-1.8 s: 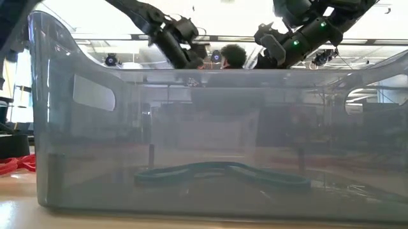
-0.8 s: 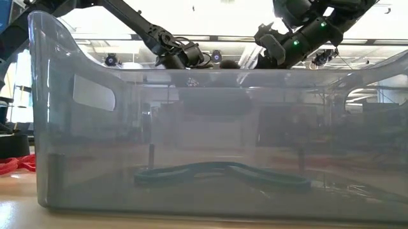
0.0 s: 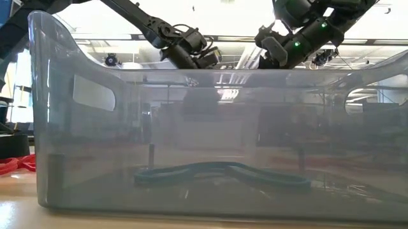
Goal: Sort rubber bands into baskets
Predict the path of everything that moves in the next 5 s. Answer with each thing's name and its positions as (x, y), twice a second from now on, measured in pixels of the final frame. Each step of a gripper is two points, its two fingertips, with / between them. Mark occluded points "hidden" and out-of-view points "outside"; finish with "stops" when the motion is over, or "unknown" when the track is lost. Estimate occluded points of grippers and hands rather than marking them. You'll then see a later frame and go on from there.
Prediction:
robot's left gripper: (219, 92)/(219, 92) (225, 88)/(225, 88) (210, 73)/(210, 73) (184, 42)/(184, 42) (143, 45)/(143, 45) (86, 45)/(86, 45) (24, 62)/(13, 54) outside outside outside outside
robot's right gripper: (244, 88)/(244, 88) (235, 95)/(235, 95) (232, 92)/(232, 92) (230, 86)/(230, 86) (231, 87)/(231, 87) (230, 85)/(230, 85) stops

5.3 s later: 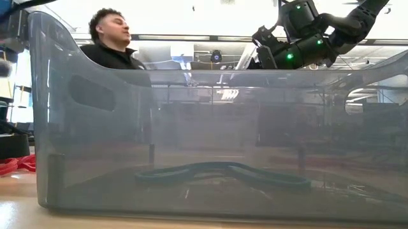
robot's left gripper: outside (110, 76)/(110, 76) (182, 87)/(182, 87) (206, 96)/(206, 96) (205, 101)/(207, 101) (209, 96)/(209, 96) (222, 86)/(222, 86) (199, 71)/(199, 71) (153, 61)/(153, 61) (110, 62)/(110, 62) outside

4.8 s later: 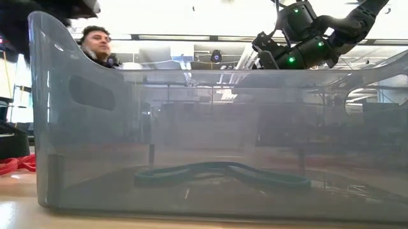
robot's left gripper: (38, 53)/(38, 53) outside outside outside outside outside outside outside outside outside outside

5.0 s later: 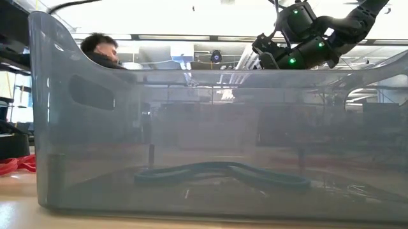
robot's left gripper: outside (109, 105)/(109, 105) (180, 82)/(180, 82) (200, 96)/(200, 96) (202, 105)/(203, 105) (204, 103)/(205, 104) (218, 93)/(218, 93) (208, 84)/(208, 84) (168, 62)/(168, 62) (100, 63)/(100, 63) (30, 67)/(19, 59)

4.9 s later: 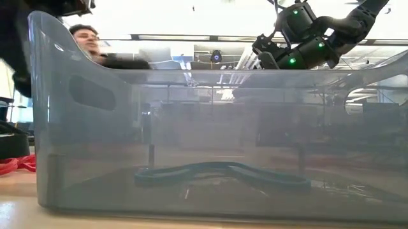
black rubber band: (13, 146) (13, 146) (14, 142) (20, 122) (90, 87) hidden hidden hidden hidden hidden hidden
robot's left gripper: (37, 61)/(31, 57) outside outside outside (129, 94)/(129, 94) (182, 85)/(182, 85) (194, 108)/(194, 108) (191, 114)/(192, 113) (193, 111)/(195, 111) (207, 91)/(207, 91) (179, 66)/(179, 66)

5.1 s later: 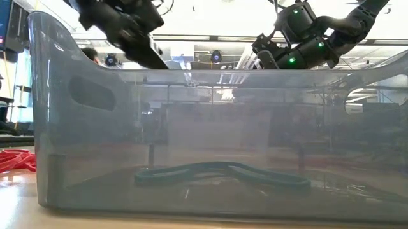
robot's left gripper: (169, 62)/(169, 62) (86, 52)/(86, 52) outside outside outside outside outside (101, 71)/(101, 71) (166, 86)/(166, 86) (190, 98)/(190, 98) (197, 107)/(198, 107)

